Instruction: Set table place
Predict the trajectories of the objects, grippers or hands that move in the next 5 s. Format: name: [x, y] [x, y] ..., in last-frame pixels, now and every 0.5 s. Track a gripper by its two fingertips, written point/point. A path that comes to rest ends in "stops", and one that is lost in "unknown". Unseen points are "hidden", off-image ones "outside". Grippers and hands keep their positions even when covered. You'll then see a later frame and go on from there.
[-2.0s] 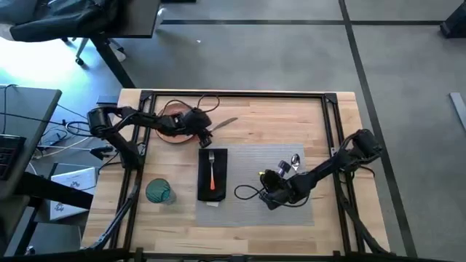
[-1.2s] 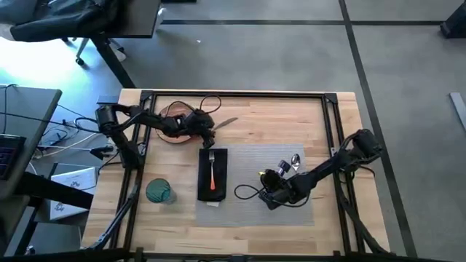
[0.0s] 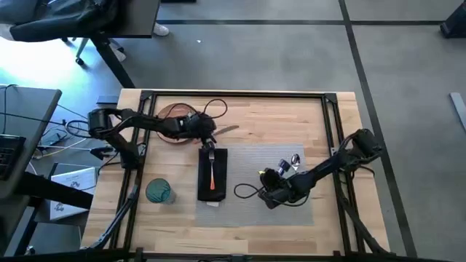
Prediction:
orange-handled knife: [216, 134] [216, 134] [218, 135] [219, 136] [220, 136] [224, 136] [230, 133] [234, 132] [235, 131] stops
left gripper: [211, 134]/[212, 137] [210, 134]/[211, 137] [211, 135]/[213, 138] [213, 136]/[214, 138] [215, 136]/[215, 139] [219, 134]/[219, 137] [225, 130]/[223, 133] [227, 128]/[226, 131] [231, 128]/[230, 131] [234, 128]/[233, 131] [237, 127]/[237, 132]
right gripper: [270, 180]/[266, 188] [256, 170]/[254, 179] [246, 124]/[245, 133] [243, 123]/[242, 132] [241, 125]/[239, 133] [245, 127]/[243, 134] [245, 130]/[244, 137] [252, 127]/[250, 134] [251, 126]/[249, 133] [248, 127]/[246, 134] [245, 127]/[244, 134]

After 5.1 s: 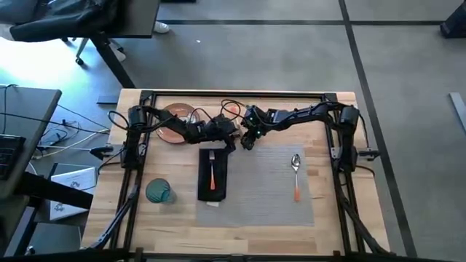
right gripper: [244, 127]/[243, 134] [244, 127]/[243, 134] [245, 128]/[245, 135] [245, 131]/[244, 136] [244, 134]/[243, 137] stops

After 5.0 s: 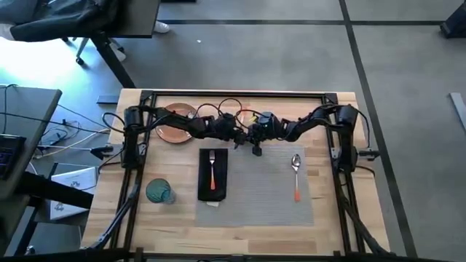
right gripper: [245, 136]/[243, 139] [244, 135]/[243, 138] [243, 134]/[241, 137] [242, 134]/[241, 137] [243, 134]/[241, 137] [243, 134]/[242, 137] [244, 134]/[243, 137] [245, 135]/[243, 138] [256, 133]/[254, 136] [267, 132]/[266, 135] [270, 131]/[269, 135]

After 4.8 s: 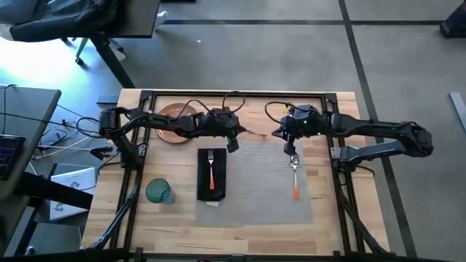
orange-handled knife: [246, 131] [247, 131] [247, 131] [253, 129] [265, 139] [276, 167] [283, 178] stops
left gripper: [246, 129]/[245, 131] [247, 129]/[246, 131] [248, 128]/[247, 131] [245, 124]/[245, 128] [238, 126]/[239, 133] [238, 149]/[238, 156] [245, 164]/[245, 171] stops
right gripper: [274, 131]/[272, 135] [265, 132]/[264, 135] [257, 133]/[256, 136] [255, 131]/[255, 133] [265, 141]/[266, 144] [276, 168]/[276, 171] [282, 177]/[282, 180] [284, 175]/[284, 178] [282, 173]/[282, 176] [281, 172]/[282, 176] [281, 168]/[283, 174]

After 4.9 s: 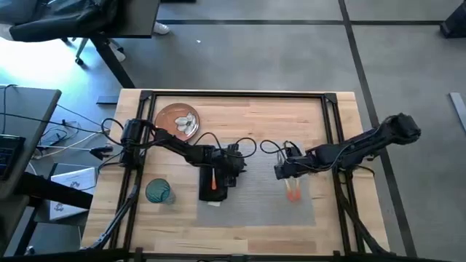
copper-coloured plate with flower design: [177, 123] [177, 123] [177, 123] [177, 123] [177, 123] [177, 123] [176, 121] [175, 118] [185, 122] [210, 138] [235, 153]
left gripper: [247, 164]/[246, 171] [247, 164]/[246, 171] [247, 164]/[246, 171] [232, 157]/[231, 163] [215, 149]/[211, 153] [197, 140]/[192, 142] [189, 136]/[185, 138] [185, 133]/[181, 135] [189, 137]/[186, 139] [206, 150]/[204, 153] [223, 164]/[221, 167]
right gripper: [282, 169]/[283, 175] [279, 164]/[280, 171] [276, 160]/[277, 168] [275, 157]/[276, 166] [274, 155]/[275, 164] [273, 153]/[275, 162] [271, 154]/[273, 163] [269, 155]/[271, 164] [271, 159]/[273, 168] [278, 167]/[281, 175] [285, 176]/[289, 183]

